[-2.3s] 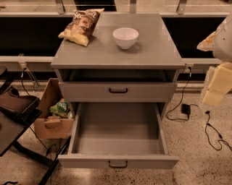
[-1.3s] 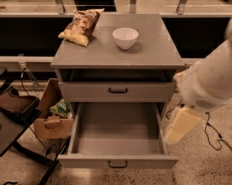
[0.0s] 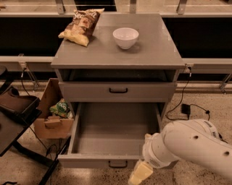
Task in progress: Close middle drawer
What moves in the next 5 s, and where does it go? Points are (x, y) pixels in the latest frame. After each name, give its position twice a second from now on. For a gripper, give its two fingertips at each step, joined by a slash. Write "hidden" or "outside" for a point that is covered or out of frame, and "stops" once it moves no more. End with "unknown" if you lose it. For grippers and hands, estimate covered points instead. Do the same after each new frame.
grey drawer with black handle: (118, 133) (118, 133) (118, 133) (118, 133) (118, 133) (118, 132) (118, 130) (118, 128) (118, 124) (118, 120) (118, 116)
robot gripper with yellow fingers: (132, 184)/(130, 179) (130, 184)/(128, 181) (128, 184)/(127, 184) (131, 184)/(129, 184) (134, 184)/(133, 184) (133, 179)/(130, 175) (133, 174)/(129, 170) (132, 170)/(129, 165) (132, 165)/(129, 161) (131, 159)/(128, 156) (129, 153)/(126, 150)

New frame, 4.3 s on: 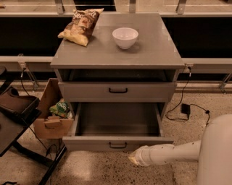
grey drawer with black handle: (118, 122) (118, 117) (118, 113) (118, 110) (118, 107) (118, 106) stops
robot gripper with yellow fingers: (132, 162)/(128, 158) (130, 155)/(127, 152) (126, 147)/(123, 144) (121, 139)/(119, 137) (120, 136)/(117, 134) (118, 132)/(116, 130) (117, 130)/(115, 129) (117, 130)/(114, 129) (116, 133)/(114, 131) (115, 138)/(113, 136) (116, 135)/(114, 133)

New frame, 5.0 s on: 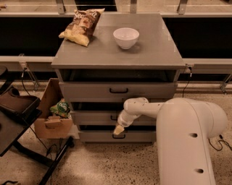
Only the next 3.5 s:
robot gripper with yellow fingers: (116, 135)/(114, 133) (117, 133)/(114, 132) (118, 137)/(114, 135) (125, 142)/(119, 140) (143, 146)/(135, 143) (162, 139)/(156, 135) (160, 142)/(154, 138) (159, 145)/(153, 141)

